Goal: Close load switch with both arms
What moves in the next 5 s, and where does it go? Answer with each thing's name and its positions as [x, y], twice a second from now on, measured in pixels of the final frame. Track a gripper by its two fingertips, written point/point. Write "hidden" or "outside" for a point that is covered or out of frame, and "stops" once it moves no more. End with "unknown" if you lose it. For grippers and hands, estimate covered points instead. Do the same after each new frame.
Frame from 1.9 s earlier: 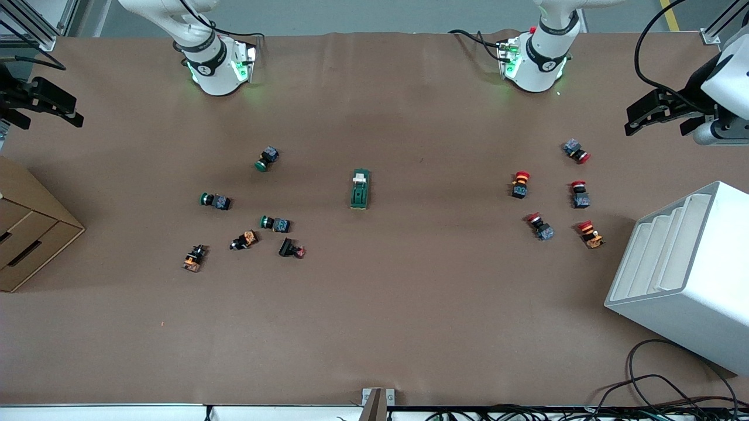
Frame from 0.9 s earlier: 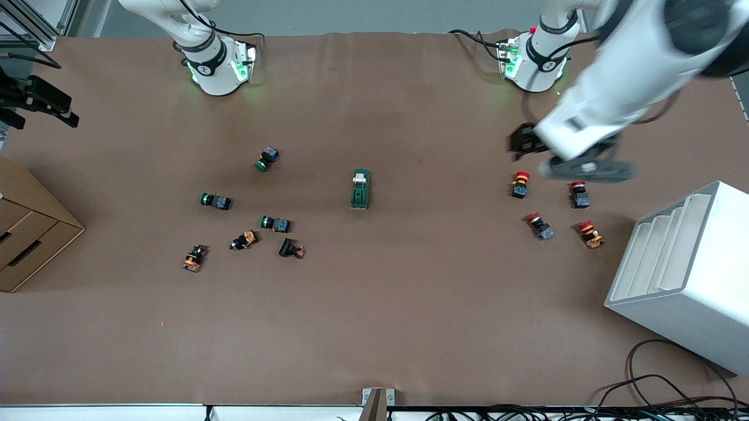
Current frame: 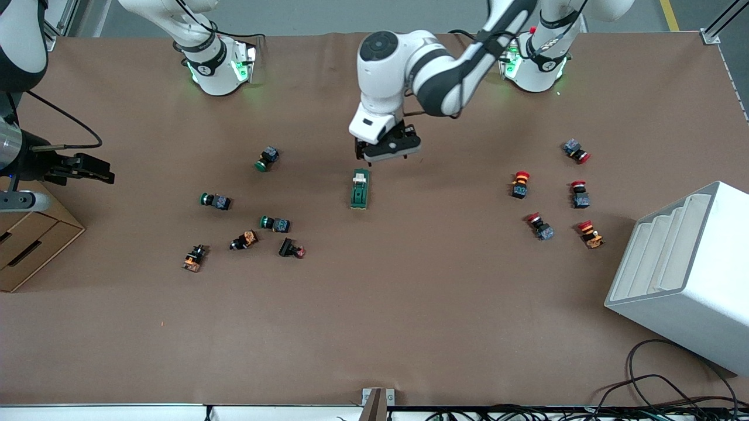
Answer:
robot's left gripper: [370, 164]/[403, 157] [353, 157]/[383, 150] [346, 154]/[374, 152] [346, 158]/[374, 158] [347, 164]/[374, 165] stops
robot's right gripper: [67, 181]/[112, 179] [122, 182]/[163, 191] [216, 192]/[249, 211] [284, 192]/[305, 219] [336, 184]/[352, 209] [347, 178]/[365, 199] [353, 172]/[373, 192] [358, 173]/[378, 192] [360, 174]/[380, 193] [360, 174]/[379, 193] [359, 186]/[378, 207]

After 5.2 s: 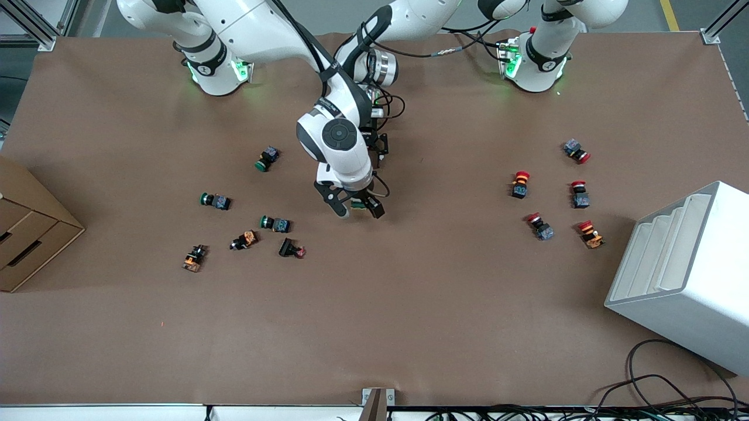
robot's right gripper: [358, 193]/[376, 214] [360, 196]/[379, 217] [360, 197]/[379, 218] [360, 198]/[377, 220] [360, 199]/[376, 222] [360, 200]/[372, 226] [360, 200]/[372, 226] [360, 200]/[372, 226] [361, 199]/[373, 224] [373, 203]/[388, 231] [355, 219]/[374, 245]

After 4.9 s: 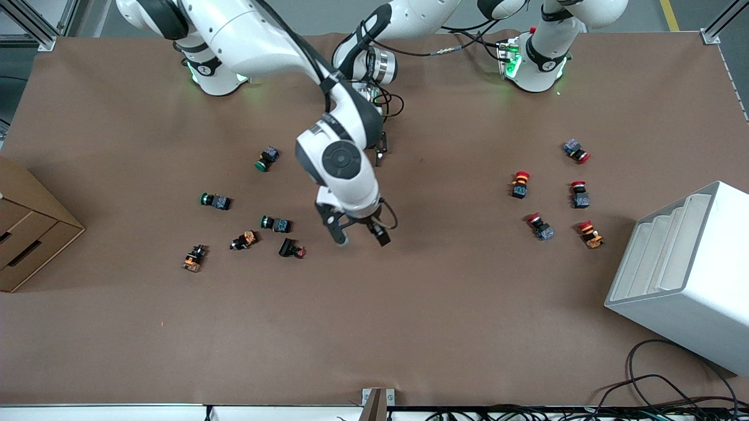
robot's left gripper: [349, 165]/[376, 166] [344, 160]/[372, 158] [333, 152]/[361, 145] [335, 153]/[364, 141] [370, 186]/[403, 167] [450, 225]/[487, 203] [519, 229]/[560, 210] [611, 188]/[663, 179] [650, 149]/[705, 147] [629, 116]/[680, 120] [628, 101]/[681, 105]
robot's right gripper: [366, 212]/[383, 238] [285, 236]/[313, 257] [176, 233]/[213, 243] [61, 213]/[105, 213] [34, 203]/[82, 203] [37, 174]/[84, 173] [30, 156]/[78, 155] [32, 145]/[80, 143] [31, 128]/[80, 128] [36, 125]/[84, 125] [38, 123]/[86, 123]

